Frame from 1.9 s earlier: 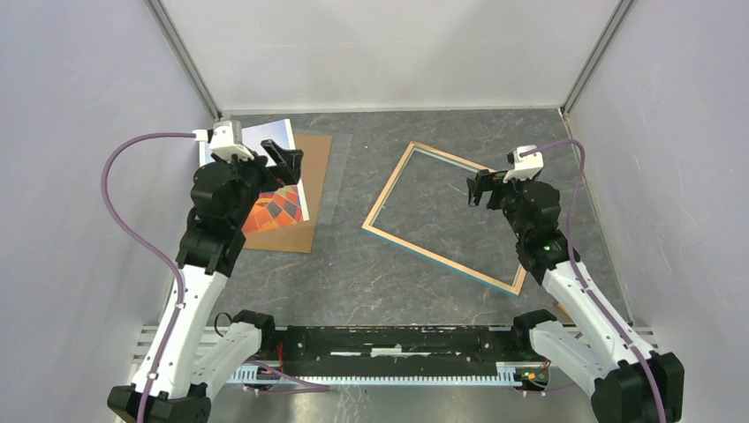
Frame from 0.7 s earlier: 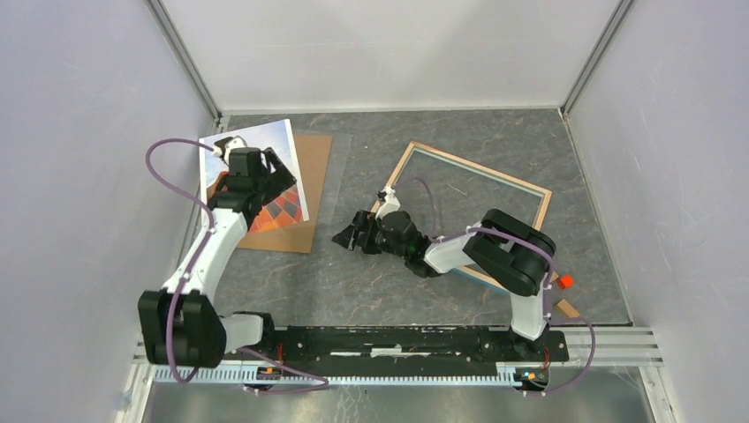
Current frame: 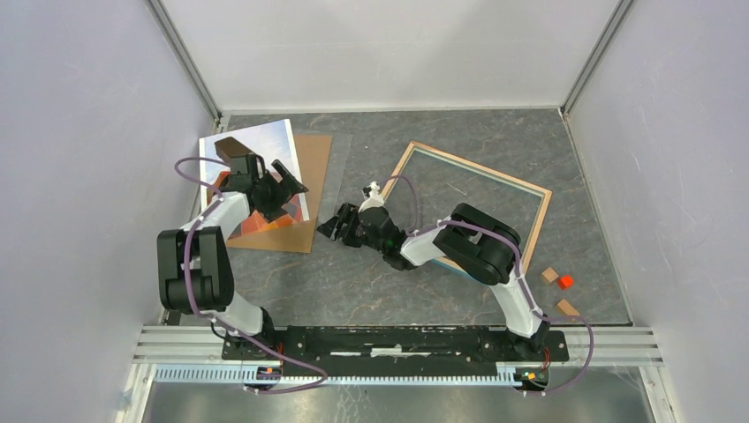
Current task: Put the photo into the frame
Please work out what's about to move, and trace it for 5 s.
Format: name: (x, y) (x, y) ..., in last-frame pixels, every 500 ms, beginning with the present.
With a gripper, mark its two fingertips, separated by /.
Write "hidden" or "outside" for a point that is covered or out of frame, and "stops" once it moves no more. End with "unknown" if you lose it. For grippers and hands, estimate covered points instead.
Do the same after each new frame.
clear glazing sheet: (293, 180) (293, 180) (293, 180) (293, 180) (303, 174) (355, 201) (379, 211) stops
robot's left gripper: (287, 210)/(306, 190) (289, 216)/(308, 195) (295, 214)/(312, 193) (294, 213)/(312, 192) (294, 193)/(316, 177) (301, 194)/(326, 181) (314, 194)/(339, 185) (319, 192)/(344, 185) (319, 189)/(345, 183) (350, 130)/(376, 132) (345, 150)/(375, 155)
robot's right gripper: (319, 228)/(335, 231) (315, 222)/(331, 227) (318, 223)/(329, 227) (319, 226)/(323, 228) (338, 221)/(338, 221) (406, 237)/(406, 237) (429, 216)/(430, 215) (440, 204)/(469, 193) (419, 254)/(439, 254) (416, 261)/(431, 264) (414, 258)/(428, 262)

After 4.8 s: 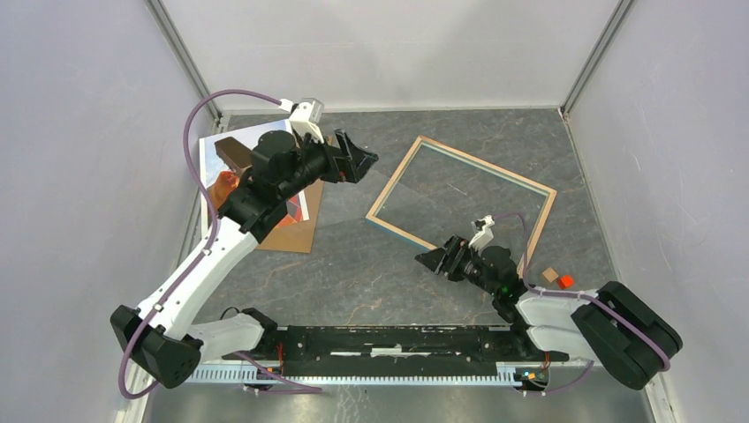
clear glazing sheet: (379, 208) (379, 208) (379, 208) (383, 207) (397, 203) (415, 201) (431, 202) (442, 204) (450, 206) (459, 208) (462, 209)
robot's right gripper: (416, 256)/(430, 260) (410, 259)/(423, 265) (403, 251)/(413, 258) (403, 246)/(407, 249) (407, 239)/(407, 239) (441, 224)/(441, 224) (477, 223)/(477, 223) (490, 227)/(490, 227) (497, 213)/(497, 213) (505, 211)/(505, 211) (509, 214)/(509, 214)

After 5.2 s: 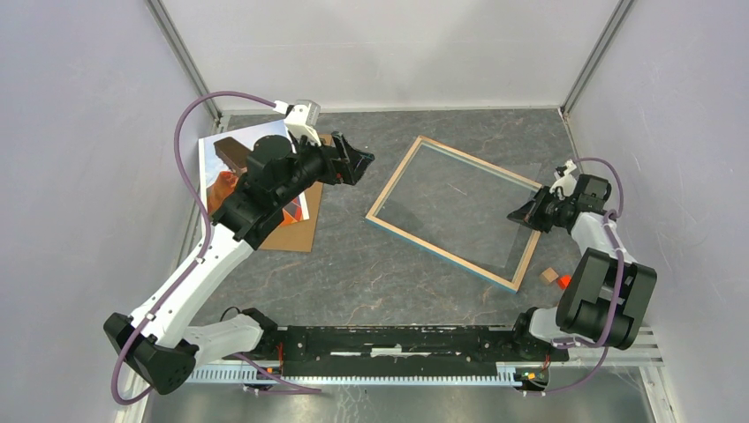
robot's left gripper: (344, 150)/(373, 155) (345, 151)/(374, 156) (347, 152)/(376, 157) (350, 154)/(379, 159) (352, 155)/(381, 160) (355, 157)/(384, 163) stops

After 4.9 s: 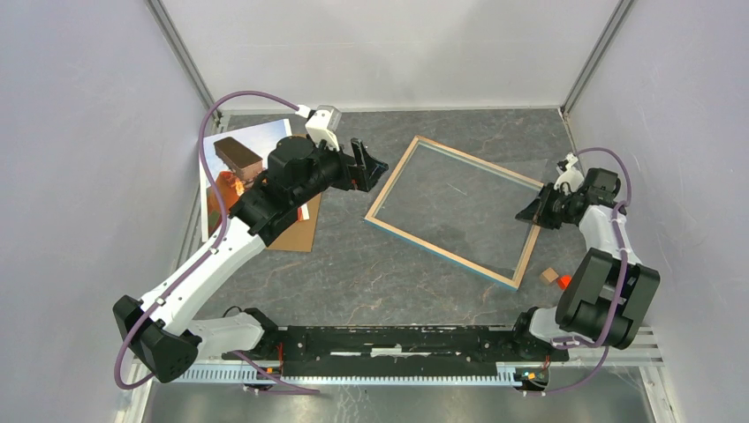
robot's left gripper: (357, 159)/(386, 165) (355, 159)/(385, 164) (352, 159)/(383, 164) (344, 161)/(377, 166) (364, 170)/(393, 177) (367, 171)/(396, 179) (367, 171)/(396, 179) (367, 170)/(396, 178) stops
robot's right gripper: (517, 215)/(518, 215) (517, 214)/(537, 222) (489, 193)/(519, 195) (489, 206)/(520, 213) (523, 222)/(544, 233) (520, 226)/(534, 233) (517, 230)/(530, 236) (513, 231)/(525, 237) (509, 235)/(528, 242) (505, 237)/(527, 244) (494, 195)/(520, 198)

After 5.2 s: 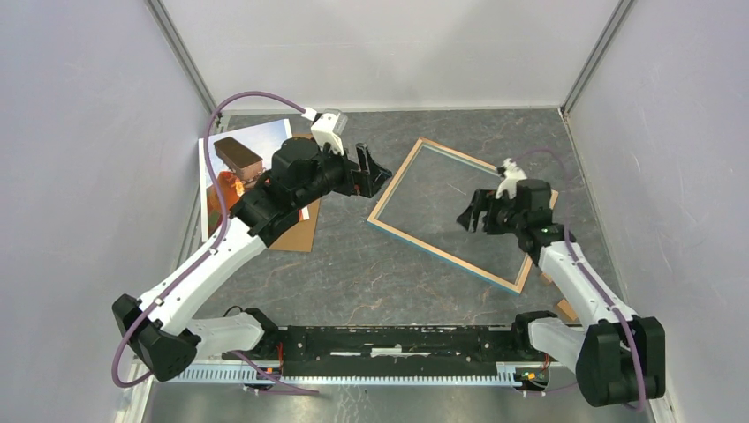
robot's left gripper: (360, 165)/(390, 172) (334, 168)/(366, 169) (228, 204)/(253, 182) (195, 221)/(216, 197) (205, 253)/(224, 228) (206, 250)/(218, 226) (208, 247)/(217, 227) (205, 240)/(211, 230) (207, 234)/(207, 232) (196, 246)/(205, 224) (202, 237)/(206, 225)
robot's right gripper: (458, 219)/(481, 219) (394, 234)/(412, 230) (310, 205)/(326, 203) (286, 227)/(300, 219) (286, 230)/(298, 222) (290, 230)/(300, 222) (292, 230)/(302, 223) stops

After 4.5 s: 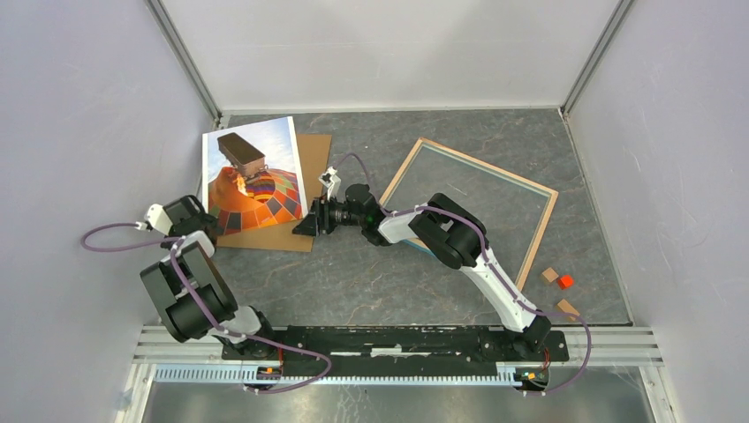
hot-air balloon photo: (253, 175) (255, 173) (256, 172) (257, 171) (256, 170) (257, 180) (260, 191) (259, 194) (282, 196) (351, 196) (420, 195)
robot's left gripper: (196, 246)/(206, 224) (202, 236)/(206, 225) (200, 232)/(204, 221) (202, 226)/(204, 219) (204, 218)/(204, 218) (205, 209)/(205, 209) (215, 205)/(215, 205) (222, 196)/(222, 196) (218, 144)/(250, 126) (294, 114)/(323, 109) (340, 129)/(367, 127)
robot's right gripper: (294, 231)/(303, 226) (295, 233)/(303, 227) (295, 233)/(303, 228) (295, 233)/(303, 228) (297, 233)/(310, 222) (300, 231)/(313, 201) (269, 244)/(277, 214) (276, 234)/(277, 232) (304, 189)/(304, 189) (441, 181)/(441, 181) (482, 201)/(482, 201)

